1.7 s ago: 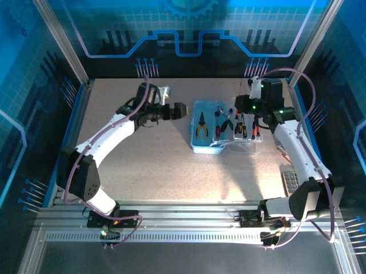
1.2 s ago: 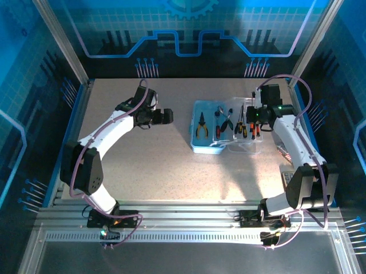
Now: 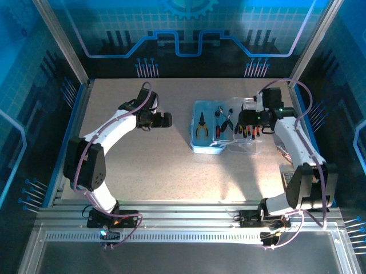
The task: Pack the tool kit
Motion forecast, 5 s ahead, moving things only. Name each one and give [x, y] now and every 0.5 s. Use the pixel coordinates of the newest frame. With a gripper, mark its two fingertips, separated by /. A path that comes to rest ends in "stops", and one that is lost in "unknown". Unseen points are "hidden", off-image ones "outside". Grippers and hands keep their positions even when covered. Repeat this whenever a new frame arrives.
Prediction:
blue toolbox with clear lid and trays: [225, 126] [225, 126] [225, 126] [225, 125] [225, 125] [223, 124] [221, 124] [216, 124] [211, 123] [207, 123] [205, 126]
orange and black screwdriver: [254, 126] [254, 126] [254, 126] [254, 126] [254, 125] [252, 122] [250, 121] [237, 118] [222, 119] [213, 120] hidden
robot's left gripper: [149, 124]/[168, 123] [149, 125]/[168, 124] [151, 124]/[170, 123] [151, 124]/[170, 123] [151, 125]/[170, 124] [151, 125]/[169, 124] [150, 125]/[169, 125] [155, 128]/[173, 128] [160, 129]/[178, 129] stops
robot's right gripper: [243, 120]/[261, 121] [251, 141]/[272, 146] [251, 153]/[267, 161] [256, 149]/[267, 156] [257, 150]/[265, 155] [257, 146]/[261, 148] [259, 144]/[259, 144] [258, 133]/[258, 134] [248, 127]/[248, 127] [224, 130]/[224, 130] [211, 136]/[212, 136]

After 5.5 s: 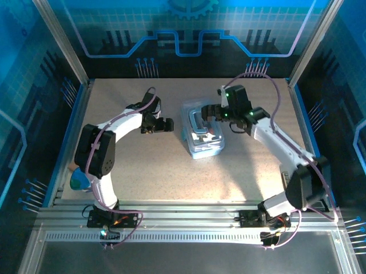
robot's left gripper: [152, 131]/[170, 129] [154, 141]/[172, 143] [161, 147]/[178, 154] [160, 147]/[177, 154] [161, 144]/[178, 151] [157, 142]/[175, 147] [154, 139]/[173, 143] [159, 143]/[177, 149] [161, 142]/[179, 148] [161, 141]/[179, 147] [158, 141]/[176, 146]
robot's right gripper: [205, 112]/[224, 111] [199, 121]/[215, 118] [197, 122]/[212, 118] [192, 125]/[206, 119] stops

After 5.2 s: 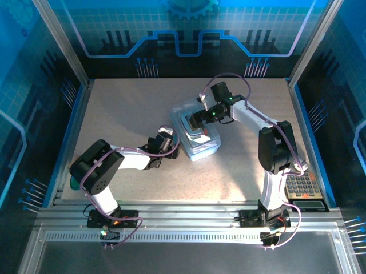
robot's left gripper: [157, 141]/[175, 146] [154, 141]/[172, 146] [152, 139]/[171, 144] [152, 137]/[171, 142] [153, 135]/[172, 140] [153, 131]/[173, 135] [151, 130]/[169, 132] [163, 138]/[175, 136] [169, 139]/[176, 136] [171, 138]/[173, 137] [169, 139]/[171, 138]

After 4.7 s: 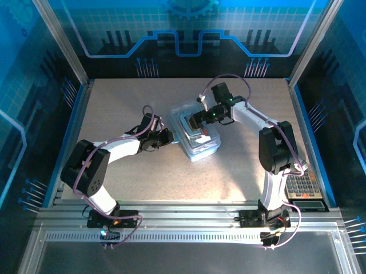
robot's left gripper: [170, 139]/[172, 138] [167, 137]/[173, 136] [168, 135]/[174, 133] [171, 132]/[175, 131] [172, 131]/[175, 130] [175, 132]/[178, 131] [171, 136]/[176, 134] [166, 140]/[174, 138] [170, 139]/[173, 138] [168, 139]/[170, 138] [169, 135]/[174, 133]

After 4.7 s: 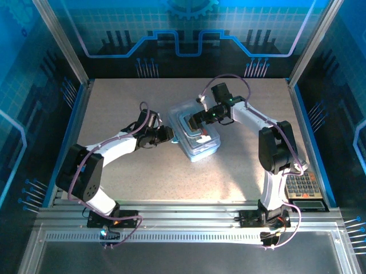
robot's left gripper: [168, 137]/[172, 135] [170, 134]/[175, 132] [172, 134]/[177, 132] [174, 132]/[178, 131] [175, 133]/[179, 131] [177, 133]/[181, 131] [178, 133]/[181, 131] [179, 133]/[181, 131] [179, 132]/[182, 130] [146, 110]/[163, 106] [112, 139]/[133, 136]
robot's right gripper: [191, 126]/[204, 120] [191, 126]/[204, 120] [191, 126]/[204, 120] [191, 126]/[204, 120] [191, 126]/[204, 120] [191, 126]/[204, 119] [192, 125]/[205, 119] [192, 125]/[205, 119] [194, 123]/[207, 118] [205, 111]/[221, 104] [237, 137]/[258, 133]

